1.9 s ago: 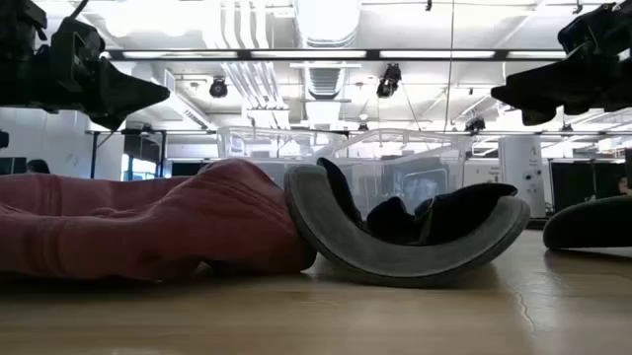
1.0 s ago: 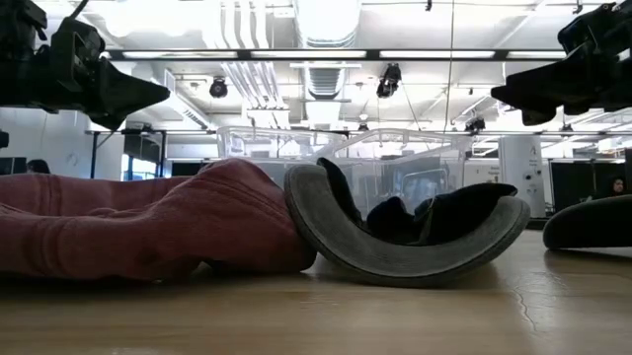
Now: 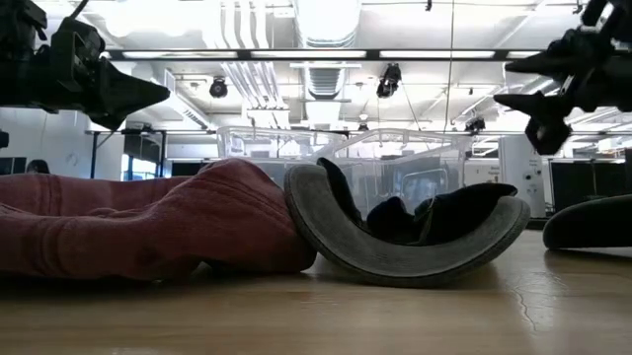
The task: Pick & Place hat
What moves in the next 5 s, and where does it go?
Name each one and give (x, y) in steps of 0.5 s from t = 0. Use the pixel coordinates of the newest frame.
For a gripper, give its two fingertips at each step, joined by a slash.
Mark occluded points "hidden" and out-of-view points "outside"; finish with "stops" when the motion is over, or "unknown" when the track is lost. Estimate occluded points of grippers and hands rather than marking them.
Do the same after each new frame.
black cap: (602, 221) (602, 221) (602, 221) (602, 221) (602, 221) (587, 174) (430, 53) (389, 124) (406, 183) stops
robot's right gripper: (504, 72)/(495, 98) (526, 67)/(516, 99) (536, 165)/(541, 182) (601, 205)/(603, 213) outside (603, 174)/(603, 174) (443, 11)/(443, 11) (415, 89)/(415, 89) (388, 118)/(398, 122) (448, 92)/(466, 109) (494, 148)/(526, 175)

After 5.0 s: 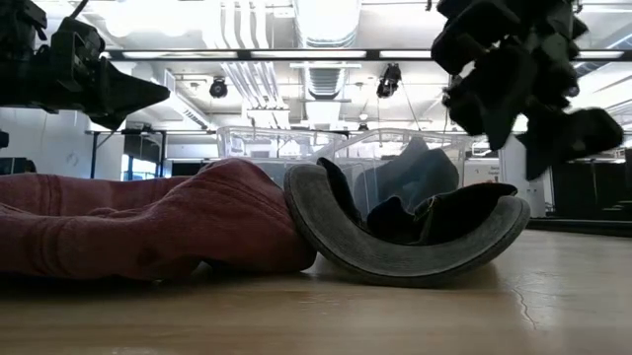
dark cap with grey brim: (405, 227) (413, 228) (411, 187) (400, 119) (390, 90) (387, 159) (387, 172) stops
robot's left gripper: (163, 99)/(162, 98) (163, 100)/(162, 98) (164, 103)/(163, 101) (164, 103)/(163, 101) (164, 103)/(163, 101) (164, 103)/(163, 101) (164, 103)/(163, 102) (163, 57)/(161, 52) (158, 136)/(159, 132) (150, 161)/(150, 157) (174, 183)/(174, 178)
robot's right gripper: (494, 148)/(526, 175) (463, 224)/(497, 253) (469, 202)/(470, 202) (435, 48)/(435, 48) (411, 83)/(411, 83) (407, 147)/(412, 147) (369, 100)/(385, 104) (368, 60)/(381, 72) (367, 68)/(380, 79) (371, 70)/(383, 81) (374, 71)/(387, 83)

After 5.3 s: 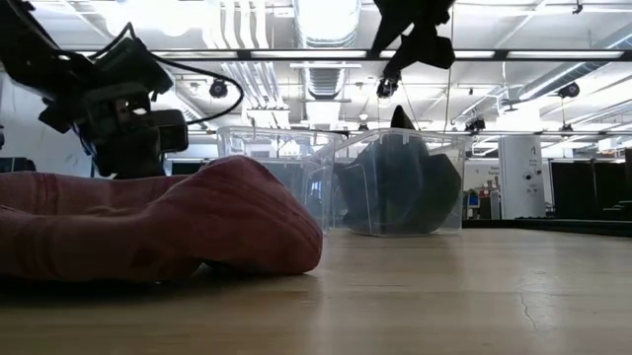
faded red hat: (157, 222) (163, 224) (173, 235) (181, 242) (202, 240) (229, 240) (263, 123) (274, 89) (271, 128) (268, 168) (268, 177)
robot's left gripper: (171, 199)/(169, 185) (155, 215)/(146, 197) (144, 210)/(134, 184) (139, 184)/(129, 154) (143, 166)/(133, 135) (135, 139)/(130, 125) (134, 94)/(134, 93) outside (201, 24)/(201, 24) (235, 76)/(238, 75) (243, 35)/(253, 24)
robot's right gripper: (375, 55)/(385, 72) (388, 20)/(394, 47) (388, 17)/(396, 44) (385, 23)/(393, 49) (383, 27)/(392, 51) (382, 30)/(391, 53) (383, 29)/(391, 52) (394, 2)/(400, 21) outside/(424, 1) (426, 2)/(432, 15) outside/(441, 6)

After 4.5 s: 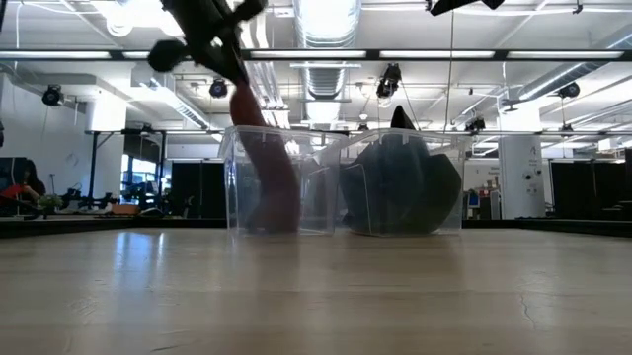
faded red hat: (268, 168) (268, 177) (269, 185) stops
robot's left gripper: (235, 76)/(238, 75) (243, 35)/(253, 24) (212, 32)/(217, 20) (184, 35)/(180, 17) (163, 78)/(157, 62) (163, 126)/(160, 113) (161, 108)/(156, 94) (158, 99)/(150, 90) stops
robot's right gripper: (426, 2)/(432, 15) outside/(441, 6) (496, 4)/(499, 19) (531, 44)/(534, 61) (521, 46)/(519, 64) (516, 93)/(516, 107) (520, 145)/(520, 155) (530, 169)/(529, 177) (531, 169)/(529, 177) (530, 169)/(529, 177) (541, 22)/(517, 44)

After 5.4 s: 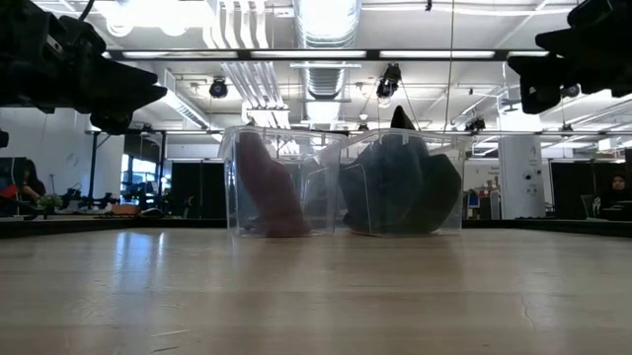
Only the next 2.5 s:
robot's right gripper: (533, 44)/(510, 62) (538, 66)/(512, 81) (534, 71)/(510, 85) stops

